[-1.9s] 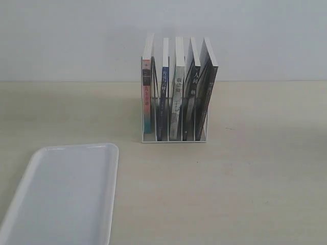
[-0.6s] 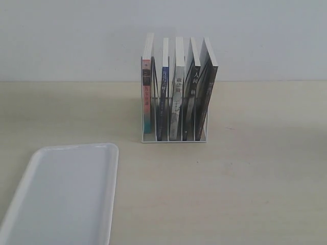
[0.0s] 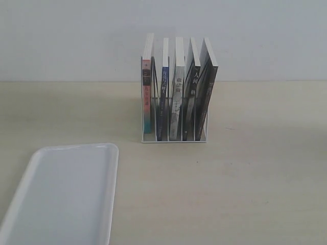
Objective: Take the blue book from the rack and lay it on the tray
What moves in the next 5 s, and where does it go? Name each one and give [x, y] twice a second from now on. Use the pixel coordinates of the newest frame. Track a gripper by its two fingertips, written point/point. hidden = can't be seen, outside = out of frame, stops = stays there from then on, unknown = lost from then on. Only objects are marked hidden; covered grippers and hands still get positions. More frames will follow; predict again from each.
blue book with orange moon: [163, 89] [163, 89] [163, 89] [163, 89] [163, 89] [161, 89] stops
pink and teal book: [148, 84] [148, 84] [148, 84] [148, 84] [147, 84] [145, 83] [145, 83] [145, 82] [145, 80] [143, 66] [142, 65]
black book with white characters: [191, 89] [191, 89] [191, 89] [191, 89] [191, 89] [189, 89] stops
white wire book rack: [174, 102] [174, 102] [174, 102] [174, 102] [173, 102] [170, 102] [170, 102] [169, 103] [168, 105] stops
black robot gripper: outside outside [114, 72]/[114, 67] [136, 55]/[139, 50] [140, 64]/[152, 59] [135, 78]/[146, 75] [138, 75]/[148, 71] [135, 71]/[146, 68] [132, 63]/[143, 60] [129, 38]/[140, 37] [128, 34]/[139, 33]

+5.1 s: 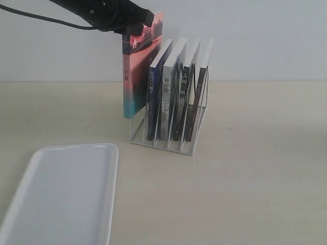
pink and teal book: [142, 65] [143, 69] [142, 84] [136, 98] stops
black robot gripper: [128, 34]/[138, 33] [129, 38]/[139, 38] [130, 51]/[141, 51] [132, 50]/[147, 51] [131, 48]/[147, 50] [116, 32]/[140, 36] [128, 39]/[155, 45] [154, 41]/[182, 46] [179, 60]/[205, 65] [176, 63]/[201, 68] [178, 67]/[201, 71]

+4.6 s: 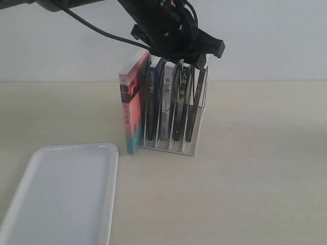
black book with white characters: [186, 89] [186, 89] [186, 89] [184, 89] [184, 89] [184, 89] [184, 89] [184, 89] [184, 85] [185, 75] [185, 66]
black robot gripper: [175, 64]/[200, 69] [179, 67]/[201, 71] [182, 70]/[202, 73] [180, 70]/[200, 73] [176, 73]/[196, 77] [175, 75]/[194, 80] [175, 78]/[190, 81] [177, 77]/[187, 79] [175, 70]/[184, 71] [174, 56]/[183, 57] [173, 44]/[183, 45]

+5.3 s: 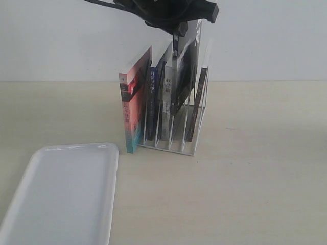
black book with white characters: [185, 60] [185, 59] [184, 57] [184, 61] [184, 72] [184, 83] [184, 91] [183, 97] [182, 101] stops
black robot gripper: [172, 35]/[183, 36] [171, 34]/[182, 35] [171, 30]/[181, 32] [171, 36]/[181, 37] [173, 47]/[183, 48] [175, 59]/[185, 60] [171, 59]/[188, 61] [163, 50]/[191, 55] [153, 37]/[183, 44] [146, 40]/[172, 46] [144, 48]/[168, 54]

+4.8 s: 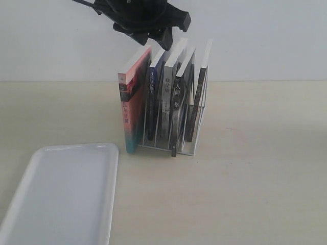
blue book with orange moon: [158, 89] [158, 89] [158, 89] [158, 89] [158, 89] [158, 89] [158, 89] [157, 75] [150, 56] [138, 40] [127, 23]
black robot gripper: [143, 45]/[168, 50] [146, 54]/[170, 60] [147, 59]/[168, 65] [146, 61]/[162, 65] [147, 69]/[162, 72] [147, 78]/[161, 81] [146, 78]/[158, 81] [143, 62]/[154, 66] outside outside outside

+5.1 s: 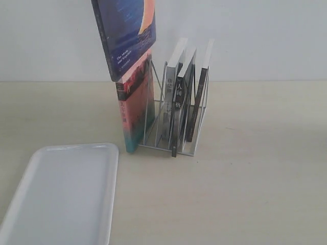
blue book with orange moon: [126, 18] [124, 12] [122, 6] [94, 24] [59, 48] [52, 169] [48, 191] [55, 188] [59, 187] [61, 186] [65, 183]
white plastic tray: [62, 199] [62, 199] [62, 199] [62, 199] [62, 199] [62, 199] [62, 199] [62, 199] [62, 199] [66, 199] [72, 199]
black robot gripper: outside outside outside outside outside outside [10, 175]/[18, 181] [19, 173]/[27, 180] [23, 170]/[30, 177] [23, 167]/[31, 173] [27, 163]/[35, 170]

